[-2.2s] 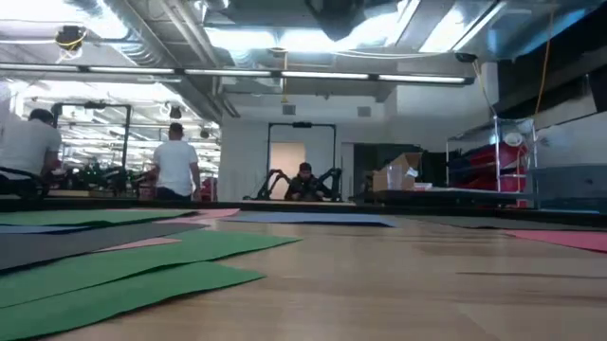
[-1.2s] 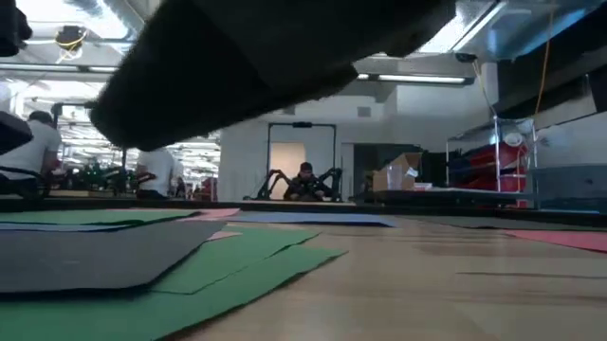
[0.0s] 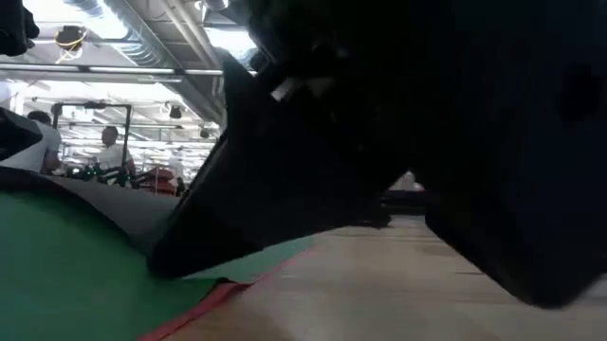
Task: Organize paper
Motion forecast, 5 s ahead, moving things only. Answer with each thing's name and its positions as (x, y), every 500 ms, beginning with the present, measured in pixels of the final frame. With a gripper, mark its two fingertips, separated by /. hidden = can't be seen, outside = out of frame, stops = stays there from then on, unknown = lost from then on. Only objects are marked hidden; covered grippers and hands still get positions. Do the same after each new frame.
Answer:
dark gray paper sheet: (81, 204) (81, 246) (81, 248) (78, 239) (72, 217) (66, 194) (66, 175) (68, 170) (71, 170) (73, 188) (75, 205)
green paper sheet: (161, 248) (180, 249) stops
green paper sheet: (100, 265) (142, 291) (142, 291) (143, 290) (145, 289) stops
right gripper: (163, 277)/(175, 232) (81, 189)/(74, 175) (142, 234)/(138, 199) (180, 281)/(183, 225) (161, 257)/(172, 219) (142, 234)/(161, 213) (89, 177)/(104, 165) (84, 158)/(96, 149) (95, 152)/(104, 144) (110, 188)/(122, 177) (125, 225)/(139, 209)

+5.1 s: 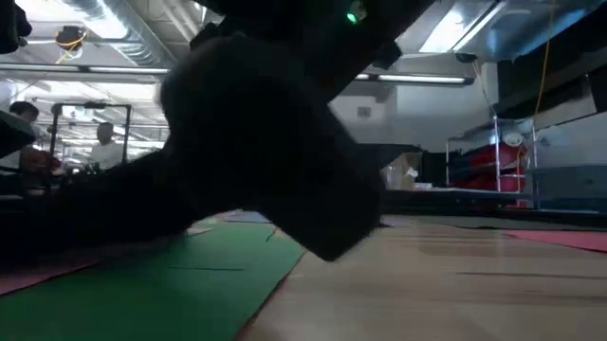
dark gray paper sheet: (76, 208) (78, 197) (81, 185) (81, 177) (81, 169) (103, 115) (142, 99) (186, 99) (255, 99) (327, 112) (398, 127)
left gripper: (36, 138)/(30, 125) (36, 138)/(30, 125) (36, 138)/(30, 125) (44, 97)/(37, 83) (52, 55)/(45, 42) outside outside outside (15, 12)/(11, 4) (13, 12)/(9, 4) (10, 12)/(6, 3)
right gripper: (128, 232)/(142, 216) (120, 199)/(133, 186) (112, 166)/(123, 156) (99, 167)/(110, 158) (85, 169)/(97, 159) (109, 101)/(119, 94) (142, 38)/(152, 33) (194, 6)/(203, 6) outside outside outside

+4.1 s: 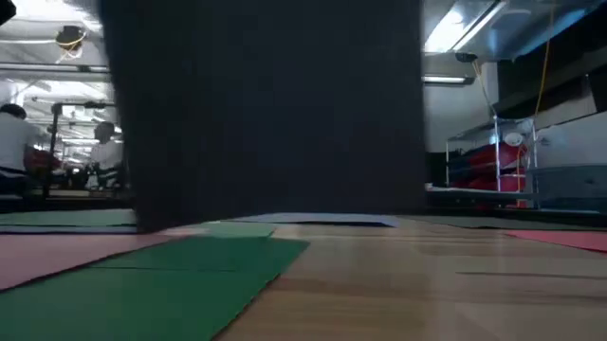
dark gray paper sheet: (270, 99) (341, 115) (413, 130) (471, 145) (480, 162) (490, 178) (498, 185) (492, 188) (490, 198) (493, 212) (493, 221)
right gripper: outside outside outside (464, 14)/(471, 10) (458, 63)/(467, 59) (453, 111)/(462, 107) (452, 143)/(462, 138) (447, 155)/(458, 150) (437, 169)/(445, 161) (427, 187)/(427, 173) (417, 180)/(430, 181)

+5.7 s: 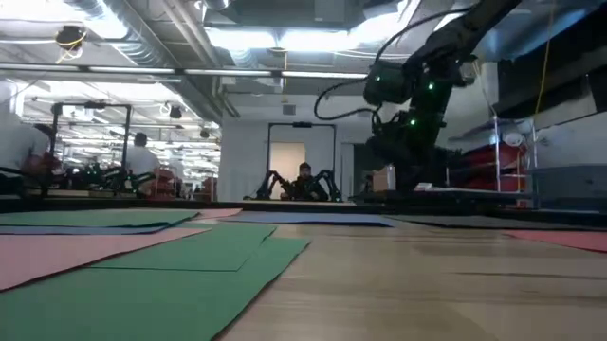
left gripper: outside outside outside outside outside outside outside (59, 37)/(68, 28) (96, 77)/(104, 69) (158, 144)/(165, 138) (160, 198)/(167, 195)
right gripper: (400, 194)/(408, 191) (393, 210)/(399, 207) (389, 220)/(394, 217) (392, 220)/(397, 217) (398, 220)/(402, 217) (401, 220)/(406, 217) (392, 215)/(398, 212) (376, 167)/(381, 164) (375, 131)/(380, 129) (385, 110)/(390, 108) (387, 94)/(392, 93)

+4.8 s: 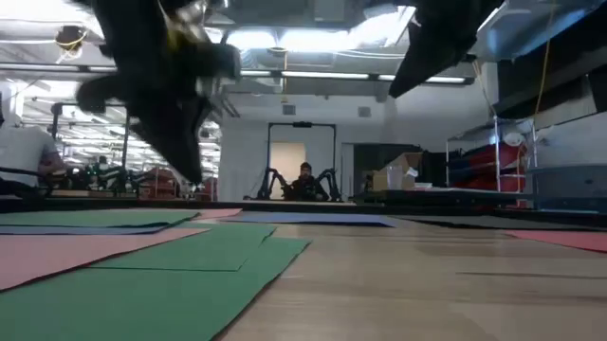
green paper sheet: (180, 247) (165, 252) (133, 263) (119, 271) stops
left gripper: (195, 185)/(201, 179) (124, 214)/(133, 212) (93, 228)/(103, 227) (89, 224)/(101, 223) (99, 210)/(110, 208) (99, 209)/(110, 207) (99, 210)/(110, 208) (80, 209)/(93, 206) (80, 153)/(95, 146) (79, 104)/(100, 90) (56, 133)/(92, 107)
right gripper: (391, 98)/(396, 96) (385, 92)/(390, 91) (346, 107)/(350, 105) (278, 150)/(283, 148) (258, 199)/(263, 197) (259, 208)/(265, 207) (255, 209)/(260, 207) (260, 184)/(265, 182) (288, 170)/(293, 167) (309, 155)/(313, 151) (281, 120)/(279, 111)

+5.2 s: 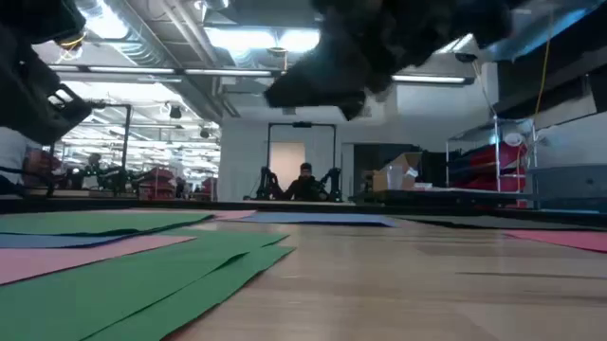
green paper sheet: (119, 272) (119, 272) (119, 272) (119, 272) (117, 272) (124, 273) (137, 276) (147, 278) (147, 278) (144, 277) (138, 277)
left gripper: (47, 145)/(89, 114) (24, 158)/(72, 127) (9, 166)/(62, 134) stops
right gripper: (269, 106)/(266, 95) (188, 171)/(183, 160) (138, 214)/(130, 204) (135, 222)/(125, 214) (127, 234)/(122, 219) (124, 236)/(121, 218) (125, 230)/(121, 216) (130, 226)/(124, 214) (146, 234)/(140, 213) (154, 239)/(146, 214) (139, 233)/(134, 206)

